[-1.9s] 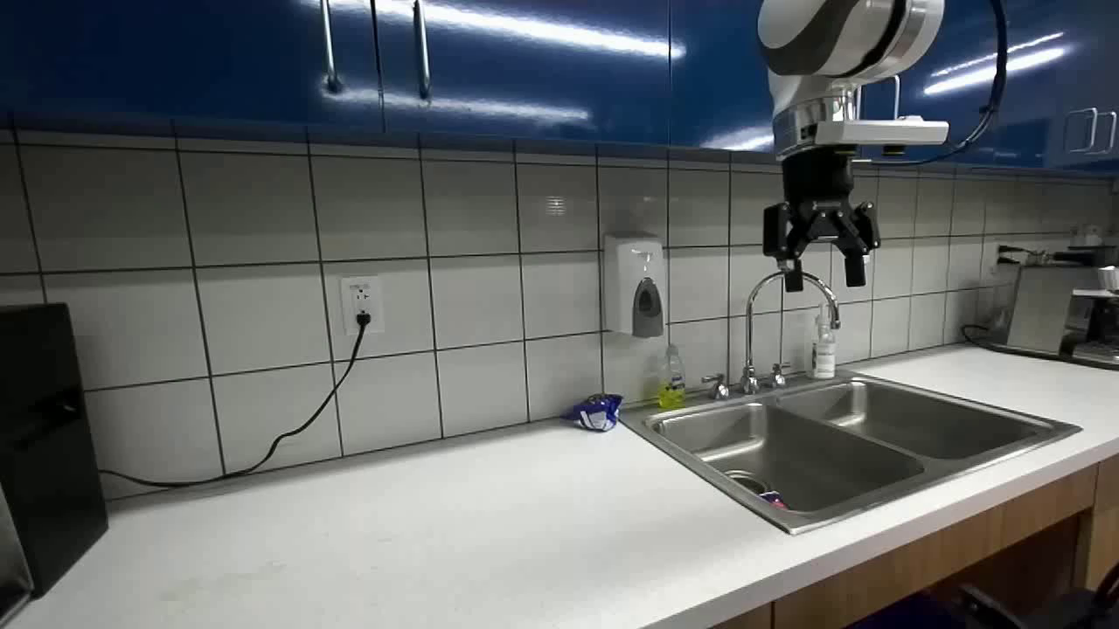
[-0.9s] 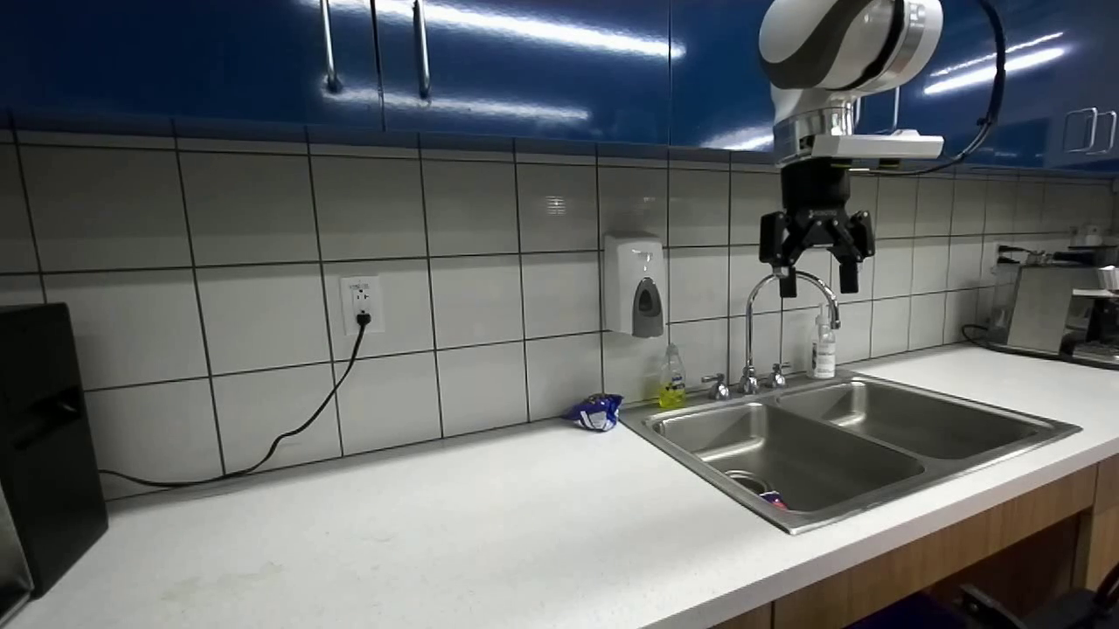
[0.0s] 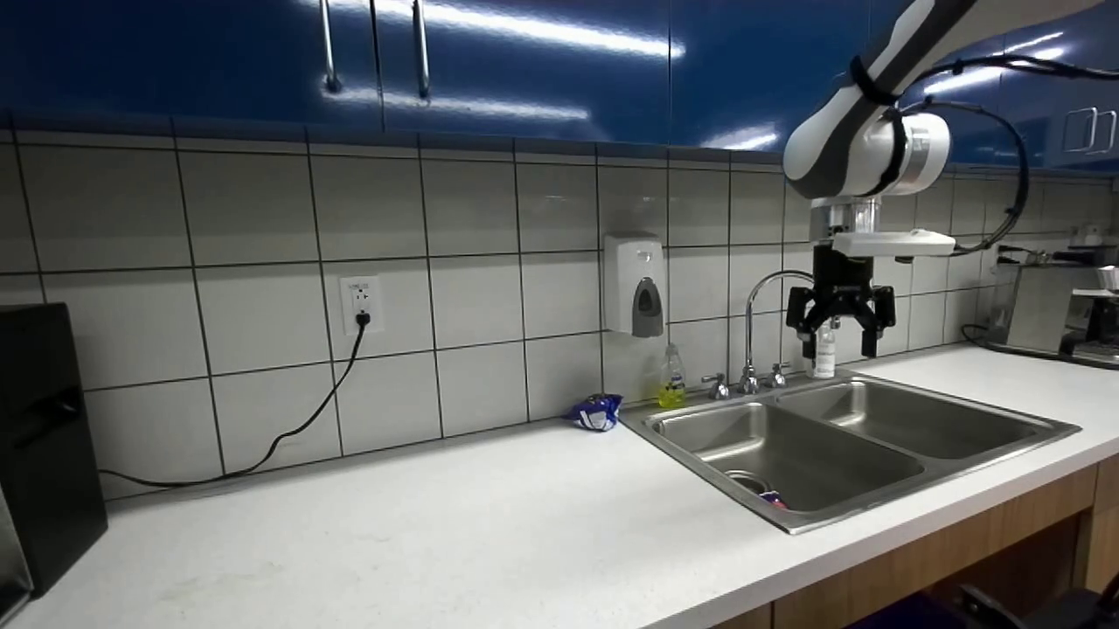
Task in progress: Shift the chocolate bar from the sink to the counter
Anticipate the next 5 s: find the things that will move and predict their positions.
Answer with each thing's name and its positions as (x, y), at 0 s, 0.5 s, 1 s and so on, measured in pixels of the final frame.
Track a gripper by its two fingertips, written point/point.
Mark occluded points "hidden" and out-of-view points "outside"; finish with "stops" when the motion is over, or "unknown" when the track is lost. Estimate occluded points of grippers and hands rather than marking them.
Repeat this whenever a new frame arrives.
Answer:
gripper: (865, 355)/(813, 358) (859, 395)/(810, 401) (845, 425)/(800, 434) (833, 449)/(790, 459) (828, 476)/(786, 487) (828, 497)/(787, 509) (829, 498)/(787, 510) (826, 496)/(786, 508) (818, 498)/(778, 510) (806, 510)/(768, 522) (801, 509)/(763, 521)

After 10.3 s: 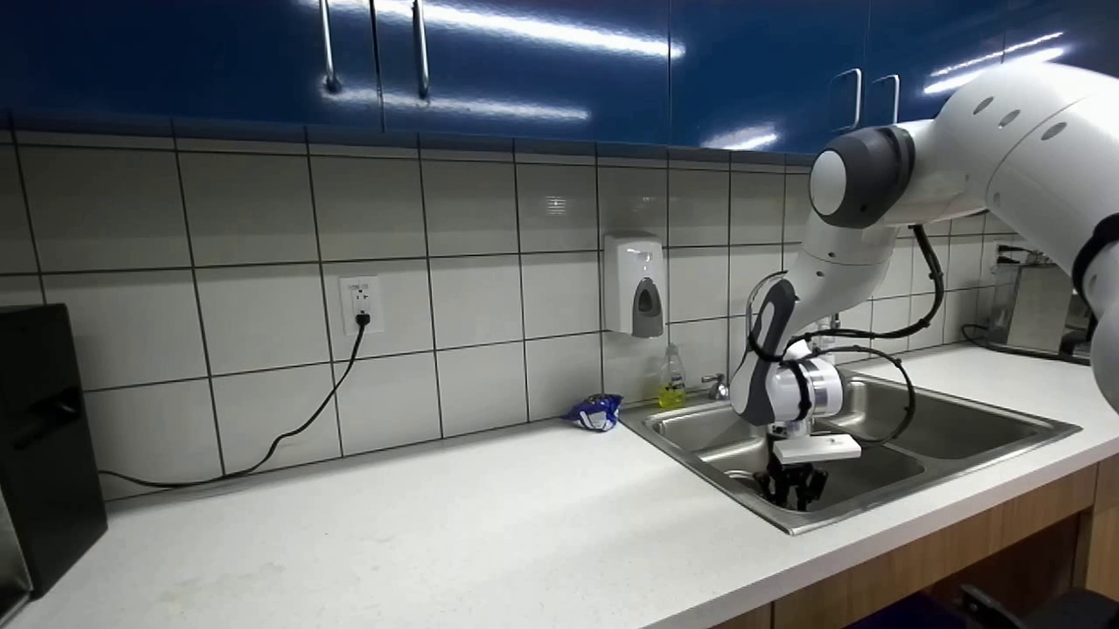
purple chocolate bar: (790, 508) (786, 503) (782, 487) (780, 467) (778, 452) (761, 449) (721, 466) (681, 483) (668, 502) (668, 513) (671, 519)
gripper: (801, 520)/(786, 522) (797, 509)/(782, 512) (788, 486)/(772, 489) (782, 465)/(767, 468) (782, 445)/(767, 449) (767, 440)/(753, 446) (729, 453)/(718, 462) (692, 478)/(682, 490) (676, 498)/(667, 511) (679, 512)/(670, 525) (681, 514)/(671, 529)

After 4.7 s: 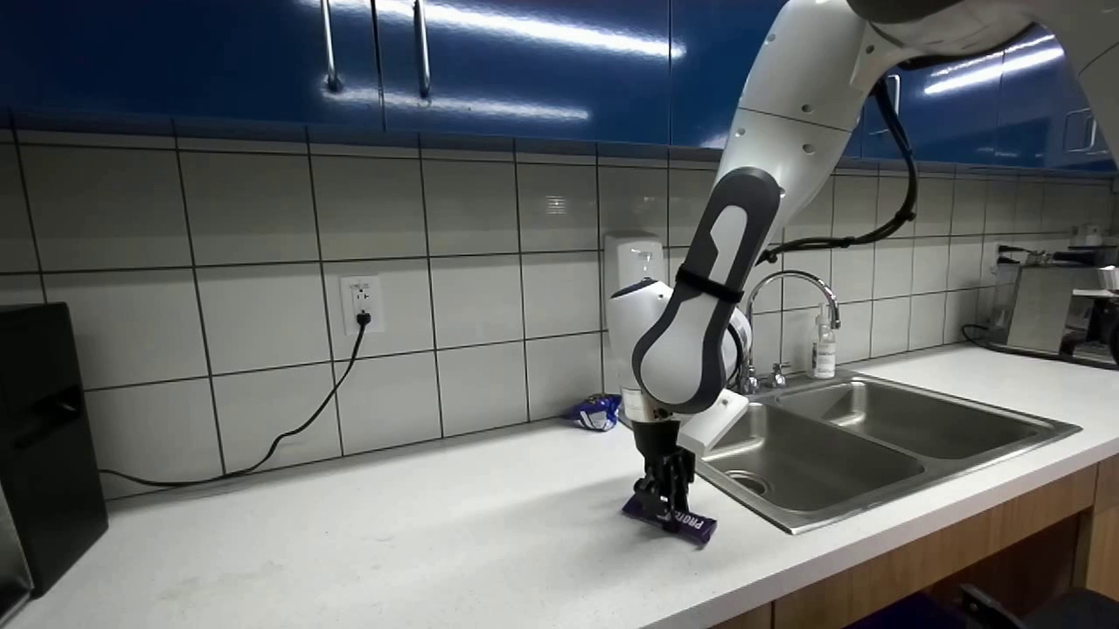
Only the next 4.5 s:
gripper: (680, 515)/(671, 528) (683, 510)/(668, 532) (687, 497)/(662, 532) (687, 488)/(661, 521) (692, 476)/(664, 508) (712, 468)/(672, 491) (736, 465)/(689, 482) (759, 478)/(706, 493) (781, 483)/(726, 501) (792, 480)/(742, 506)

